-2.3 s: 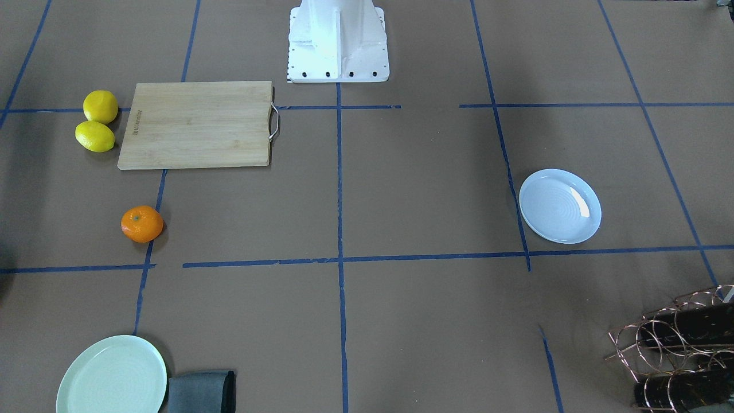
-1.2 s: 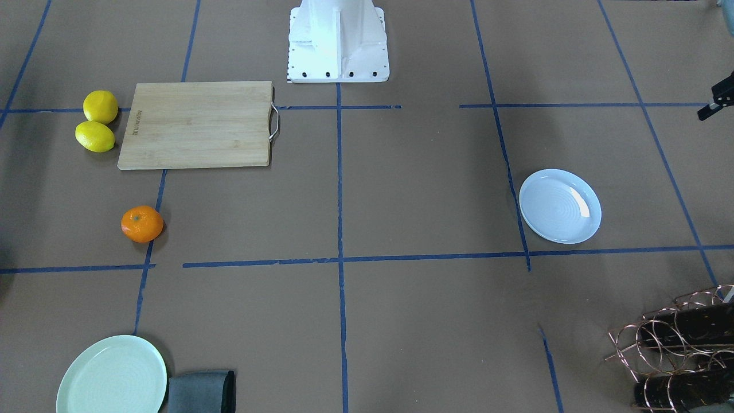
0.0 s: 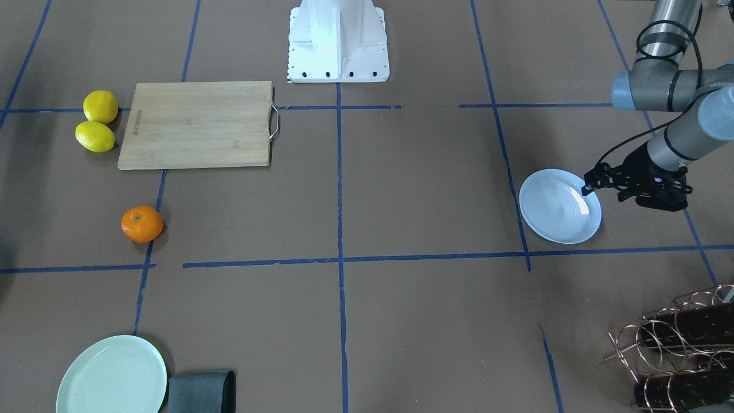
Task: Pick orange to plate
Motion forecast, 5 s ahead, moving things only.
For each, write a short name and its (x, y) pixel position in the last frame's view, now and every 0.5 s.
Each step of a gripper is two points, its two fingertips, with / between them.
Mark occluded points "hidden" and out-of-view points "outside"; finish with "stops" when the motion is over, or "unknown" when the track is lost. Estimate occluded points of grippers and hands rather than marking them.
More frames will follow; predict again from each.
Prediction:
pale blue plate: (560, 206) (552, 202) (545, 198) (532, 194) (463, 195) (394, 196) (337, 196) stops
robot's left gripper: (618, 198)/(584, 192) (598, 203)/(570, 197) (582, 202)/(574, 200) (571, 199)/(570, 199) (479, 191)/(478, 191) (381, 185)/(380, 185) (375, 192)/(373, 192) (380, 187)/(360, 185) (387, 185)/(355, 181) stops
robot's right gripper: outside outside outside outside outside outside outside (70, 195)/(27, 203) (145, 207)/(101, 210) (161, 210)/(117, 212) (163, 214)/(119, 216)

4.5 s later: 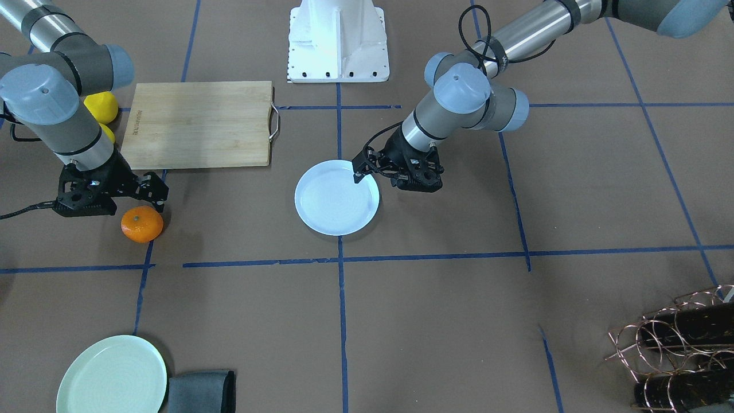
orange: (142, 224) (144, 225) (145, 225) (154, 225) (234, 210) (311, 196) (326, 195) (333, 194) stops
robot's left gripper: (390, 183)/(356, 180) (392, 185)/(358, 181) (394, 184)/(360, 180) (394, 183)/(360, 178) (395, 165)/(360, 156) (431, 133)/(396, 116) (458, 124)/(424, 106) (463, 127)/(429, 110) (478, 142)/(446, 130) (546, 172)/(509, 160) (725, 171)/(675, 157)
robot's right gripper: (161, 210)/(117, 213) (163, 214)/(119, 216) (162, 218)/(119, 220) (171, 225)/(134, 227) (252, 215)/(218, 217) (331, 197)/(299, 199) (349, 195)/(318, 197) (352, 196)/(320, 197) (343, 180)/(304, 184) (194, 190)/(151, 195) outside

